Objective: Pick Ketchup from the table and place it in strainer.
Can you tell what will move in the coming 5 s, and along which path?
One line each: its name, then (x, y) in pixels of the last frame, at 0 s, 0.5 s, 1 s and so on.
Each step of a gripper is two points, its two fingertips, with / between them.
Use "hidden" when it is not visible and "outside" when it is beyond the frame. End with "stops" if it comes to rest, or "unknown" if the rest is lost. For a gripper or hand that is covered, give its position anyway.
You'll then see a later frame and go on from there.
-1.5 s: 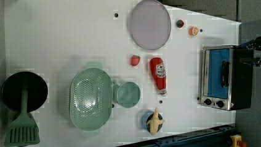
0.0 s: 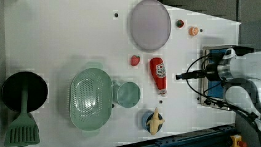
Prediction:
red ketchup bottle: (159, 74) (159, 74) (159, 74) (160, 73) (167, 73) (170, 73) (155, 74) (138, 78) (119, 84) (100, 90) (92, 93)
robot gripper: (176, 77)/(179, 76) (168, 71)/(171, 71) (154, 79)/(158, 77) (153, 77)/(158, 77) (160, 77)/(165, 76) (162, 79)/(167, 78) (146, 82)/(151, 81) (131, 83)/(137, 82) (119, 83)/(124, 82) (106, 82)/(111, 82) (134, 82)/(137, 76)

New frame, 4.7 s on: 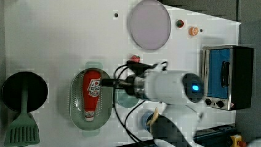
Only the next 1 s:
robot gripper: (100, 82)/(105, 82) (161, 81)/(162, 72) (222, 80)/(220, 61)

